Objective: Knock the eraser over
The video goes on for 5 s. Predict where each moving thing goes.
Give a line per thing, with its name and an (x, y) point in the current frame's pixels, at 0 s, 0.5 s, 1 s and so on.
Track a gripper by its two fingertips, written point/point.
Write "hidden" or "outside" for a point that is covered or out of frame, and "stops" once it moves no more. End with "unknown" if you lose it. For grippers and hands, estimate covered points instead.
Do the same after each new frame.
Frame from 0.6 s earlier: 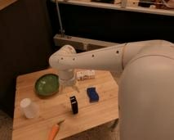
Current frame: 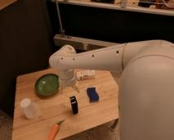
robot's right gripper: (61, 92)/(78, 90) (61, 92)/(78, 90) (61, 92)/(78, 90) (61, 92)/(78, 90) (61, 92)/(78, 90) (71, 88)/(87, 90) (79, 94)/(86, 96) (81, 102)/(82, 102) (85, 100)/(86, 101) (81, 97)/(82, 98) (68, 99)/(69, 99)

